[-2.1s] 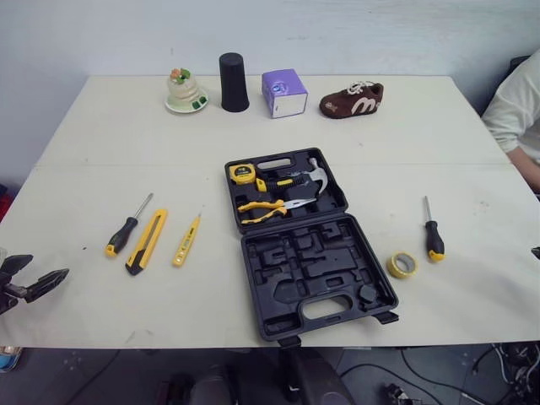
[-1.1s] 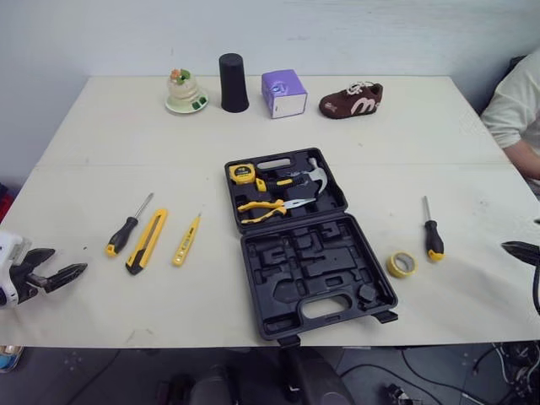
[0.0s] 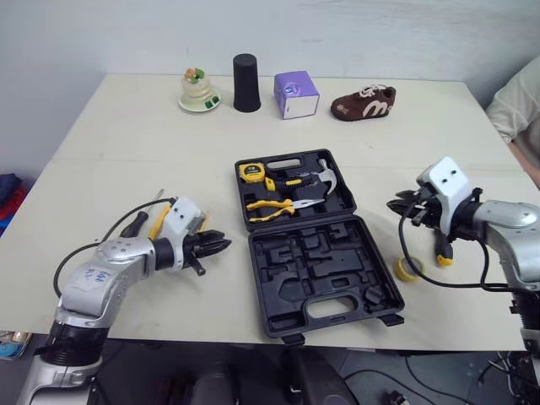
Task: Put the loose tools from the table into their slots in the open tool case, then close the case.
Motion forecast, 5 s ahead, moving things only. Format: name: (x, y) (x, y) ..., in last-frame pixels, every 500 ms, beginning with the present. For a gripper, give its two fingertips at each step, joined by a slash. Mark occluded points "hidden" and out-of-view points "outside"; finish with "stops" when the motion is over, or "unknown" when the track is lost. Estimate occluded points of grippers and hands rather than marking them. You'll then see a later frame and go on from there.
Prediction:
black plastic tool case: (313, 243) (308, 245) (304, 247) (305, 249) (308, 251) (306, 250) (304, 250) (304, 250) (313, 251) stops
black and yellow flathead screwdriver: (138, 223) (137, 223) (137, 222) (140, 221) (143, 220) (140, 221) (137, 223) (137, 219) (165, 197) (282, 224) (289, 243)
black and yellow Phillips screwdriver: (441, 235) (440, 234) (439, 234) (442, 237) (444, 239) (442, 237) (439, 236) (441, 235) (451, 242) stops
left gripper: (225, 235)/(232, 241) (235, 230)/(238, 237) (243, 226)/(243, 233) (232, 225)/(232, 231) (173, 229)/(180, 235) (147, 226)/(165, 236) (122, 223)/(149, 236) (129, 226)/(138, 233) (154, 199)/(160, 213) (270, 221)/(267, 234) (277, 235)/(274, 248)
right gripper: (395, 194)/(386, 203) (371, 210)/(368, 217) (353, 223)/(355, 229) (375, 227)/(374, 233) (445, 222)/(438, 233) (415, 205)/(407, 233) (386, 188)/(376, 234) (344, 186)/(334, 238) (371, 205)/(354, 243) (441, 252)/(418, 284) (446, 258)/(417, 290)

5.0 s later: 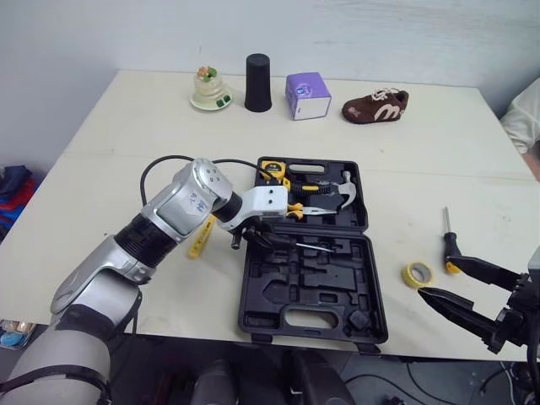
black and yellow flathead screwdriver: (289, 243) (296, 238) (299, 237) (297, 238) (297, 242) (298, 243) (296, 245) (293, 249) stops
left gripper: (277, 235)/(274, 248) (283, 230)/(281, 242) (286, 230)/(284, 241) (285, 230)/(284, 241) (299, 231)/(293, 253) (305, 232)/(305, 241) (304, 236)/(304, 241) (298, 246)/(297, 251) (242, 232)/(247, 247) (108, 236)/(129, 254) (117, 238)/(132, 265)
right gripper: (446, 258)/(417, 290) (441, 263)/(412, 295) (433, 260)/(405, 293) (432, 262)/(403, 294) (432, 262)/(403, 294) (433, 258)/(405, 291) (430, 260)/(403, 292) (427, 262)/(401, 294) (467, 265)/(438, 294) outside outside

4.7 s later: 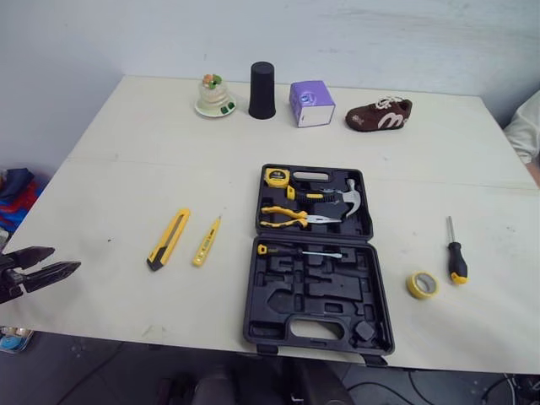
black plastic tool case: (316, 260) (313, 258) (310, 257) (310, 257) (308, 256) stops
black and yellow Phillips screwdriver: (455, 252) (451, 249) (449, 246) (450, 246) (384, 239) (345, 257) (329, 268) (324, 266) (323, 264) (322, 257) (322, 258)
yellow voltage tester pen: (208, 241) (204, 241) (202, 241) (202, 241) (198, 243) stops
yellow utility knife: (170, 240) (166, 240) (164, 240) (164, 240) (159, 242) stops
left gripper: (55, 250)/(82, 263) (159, 230)/(166, 266) (224, 218)/(220, 268) (235, 219)/(230, 272) (224, 231)/(219, 281) (220, 239)/(216, 288) (222, 244)/(217, 292) (223, 244)/(219, 292) (226, 243)/(221, 292) stops
right gripper: outside outside (470, 256)/(434, 258) (458, 259)/(443, 264) (408, 246)/(398, 260) (366, 255)/(360, 272) (345, 263)/(342, 278) (342, 261)/(340, 279) (345, 260)/(343, 284) (342, 256)/(340, 278) (337, 256)/(339, 272)

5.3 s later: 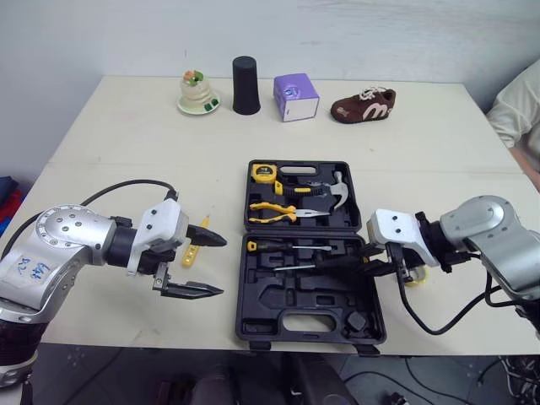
yellow voltage tester pen: (197, 241) (196, 241) (195, 241) (196, 241) (196, 242) (202, 242) (202, 240) (202, 239) (202, 239) (204, 239) (207, 233)
left gripper: (228, 243)/(224, 291) (228, 241)/(224, 289) (228, 240)/(225, 288) (229, 240)/(226, 288) (229, 238)/(227, 285) (223, 237)/(224, 282) (198, 235)/(212, 266) (194, 239)/(216, 261) (190, 244)/(220, 256) (191, 247)/(223, 252) (201, 237)/(216, 243)
right gripper: (337, 258)/(342, 273) (340, 247)/(343, 263) (333, 247)/(334, 264) (324, 234)/(320, 257) (314, 259)/(313, 264) (331, 260)/(329, 267) (396, 242)/(386, 261) (387, 239)/(377, 269) (379, 237)/(369, 277) (368, 236)/(357, 283) (361, 242)/(348, 289)

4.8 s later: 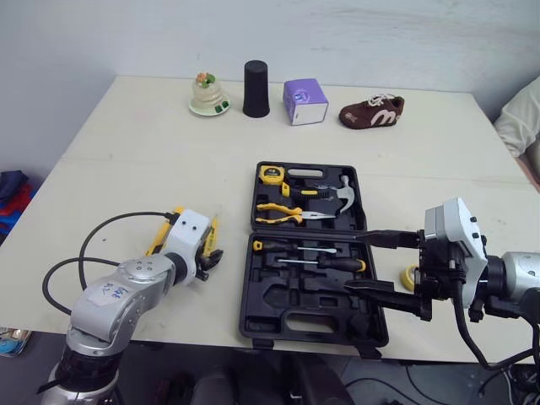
yellow voltage tester pen: (208, 240) (205, 222) (273, 259) (282, 265) (290, 271) (295, 274) (294, 272) (294, 271) (293, 271) (291, 274) (290, 274)
left gripper: (202, 248)/(222, 251) (199, 220)/(207, 230) (259, 251)/(257, 266) (268, 257)/(267, 272) (278, 264)/(276, 277) (283, 267)/(282, 280) (287, 258)/(286, 275) (296, 241)/(297, 268) (301, 258)/(300, 268) (297, 269)/(294, 275) (186, 246)/(203, 265)
right gripper: (354, 237)/(343, 285) (371, 250)/(355, 294) (386, 264)/(364, 305) (389, 271)/(366, 311) (392, 277)/(368, 317) (394, 280)/(369, 320) (395, 280)/(370, 318) (395, 281)/(370, 319) (394, 280)/(370, 318) (395, 287)/(372, 326) (492, 274)/(461, 300)

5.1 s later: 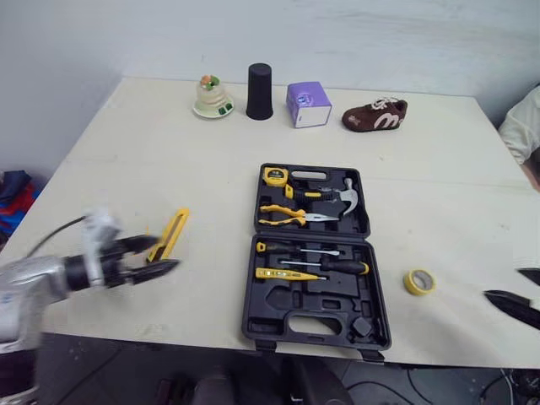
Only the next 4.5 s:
yellow utility knife: (169, 238) (169, 238) (170, 238) (196, 225) (317, 304) stops
left gripper: (159, 240)/(181, 262) (153, 237)/(178, 254) (147, 235)/(175, 246) (185, 224)/(195, 239) (299, 292)/(296, 312) (299, 283)/(297, 315) (312, 281)/(311, 295) (304, 295)/(302, 301) (257, 253)/(258, 280) (193, 218)/(204, 247)
right gripper: (516, 270)/(483, 293) (470, 241)/(449, 276) (424, 212)/(415, 259) (435, 230)/(420, 271) (475, 311)/(459, 352) (472, 311)/(453, 352) (464, 302)/(443, 343) (457, 294)/(436, 334) (485, 291)/(459, 325) (524, 285)/(501, 316)

